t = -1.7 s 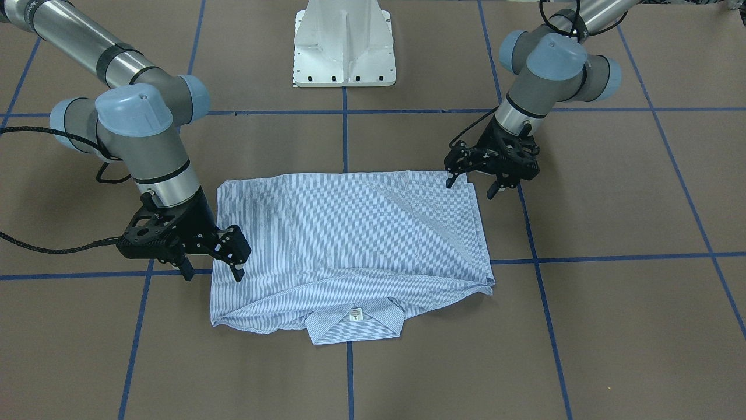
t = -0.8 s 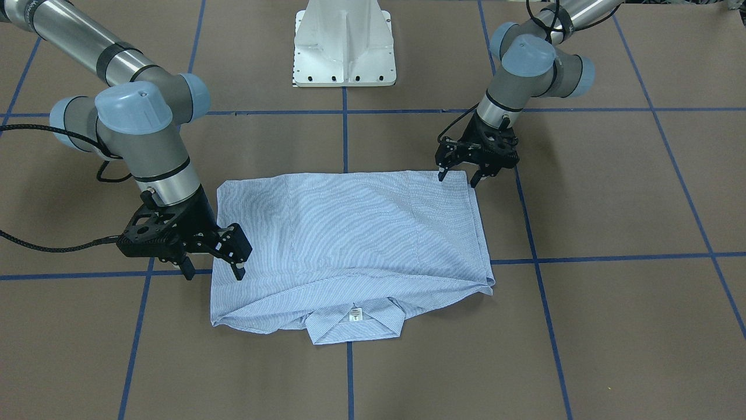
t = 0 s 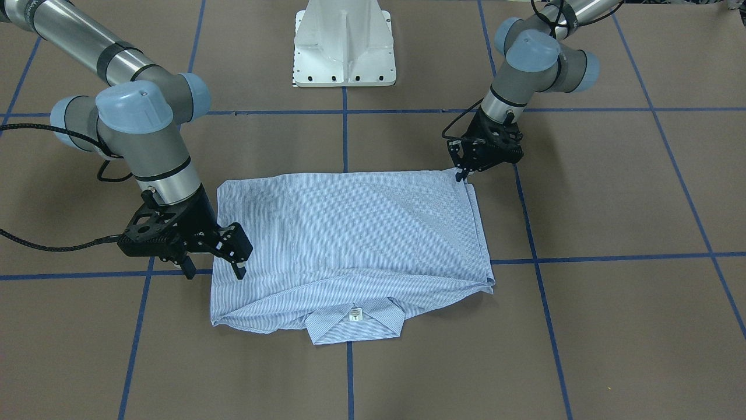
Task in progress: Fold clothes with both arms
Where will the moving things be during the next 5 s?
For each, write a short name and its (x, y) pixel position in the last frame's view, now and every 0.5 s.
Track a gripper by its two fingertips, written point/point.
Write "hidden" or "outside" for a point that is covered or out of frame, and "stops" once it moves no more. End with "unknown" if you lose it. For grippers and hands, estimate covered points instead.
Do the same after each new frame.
light blue striped shirt: (351, 249) (376, 262) (401, 275) (415, 284) (417, 289) (419, 294) stops
robot's left gripper: (459, 180)/(458, 180) (493, 183)/(493, 183) (542, 279)/(541, 279) (533, 366)/(532, 366) (536, 378)/(523, 376) (566, 338)/(516, 325) (561, 323)/(512, 310) stops
robot's right gripper: (241, 277)/(195, 277) (242, 276)/(196, 276) (248, 272)/(202, 273) (260, 262)/(215, 264) (284, 252)/(241, 253) (331, 227)/(291, 221) (336, 207)/(302, 196) (336, 201)/(307, 190) (334, 201)/(305, 190) (332, 204)/(308, 195) (330, 207)/(311, 199)

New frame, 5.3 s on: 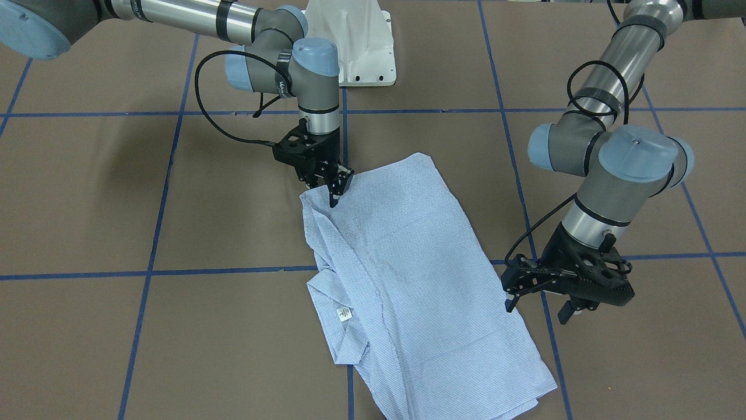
light blue striped shirt: (420, 295) (420, 295) (420, 295) (420, 295) (420, 295) (420, 295) (420, 295) (420, 295) (417, 293) (402, 253) (382, 196)
robot's left gripper: (558, 320)/(509, 308) (556, 319)/(507, 307) (541, 283)/(495, 271) (482, 191)/(447, 182) (447, 165)/(422, 166) (443, 163)/(420, 168) (438, 161)/(415, 165) (428, 159)/(410, 163) (418, 162)/(412, 163) (401, 133)/(401, 133) (394, 58)/(394, 58)
robot's right gripper: (333, 206)/(315, 199) (330, 203)/(327, 202) (330, 202)/(328, 201) (331, 200)/(329, 200) (331, 200)/(329, 199) (332, 198)/(330, 197) (333, 195)/(332, 195) (333, 196)/(331, 195) (331, 196)/(329, 195) (315, 180)/(313, 179) (308, 101)/(306, 101)

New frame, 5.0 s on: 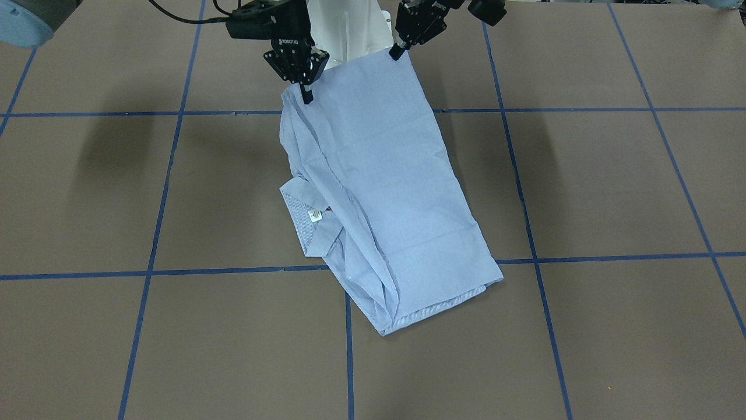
light blue striped shirt: (382, 196) (386, 200) (392, 210) (401, 228) (404, 235) (407, 242) stops
robot's left gripper: (394, 59)/(394, 58) (415, 75)/(414, 75) (440, 138)/(439, 138) (456, 191)/(455, 191) (477, 244)/(476, 244) (481, 263)/(480, 263) (493, 261)/(472, 264) (527, 249)/(484, 247) (623, 231)/(573, 220) outside/(730, 184) outside
robot's right gripper: (308, 102)/(306, 101) (314, 94)/(312, 94) (347, 156)/(345, 156) (387, 227)/(384, 226) (383, 264)/(381, 263) (386, 278)/(383, 278) (411, 282)/(398, 280) (414, 285)/(365, 279) (258, 267)/(200, 269) (30, 226)/outside outside

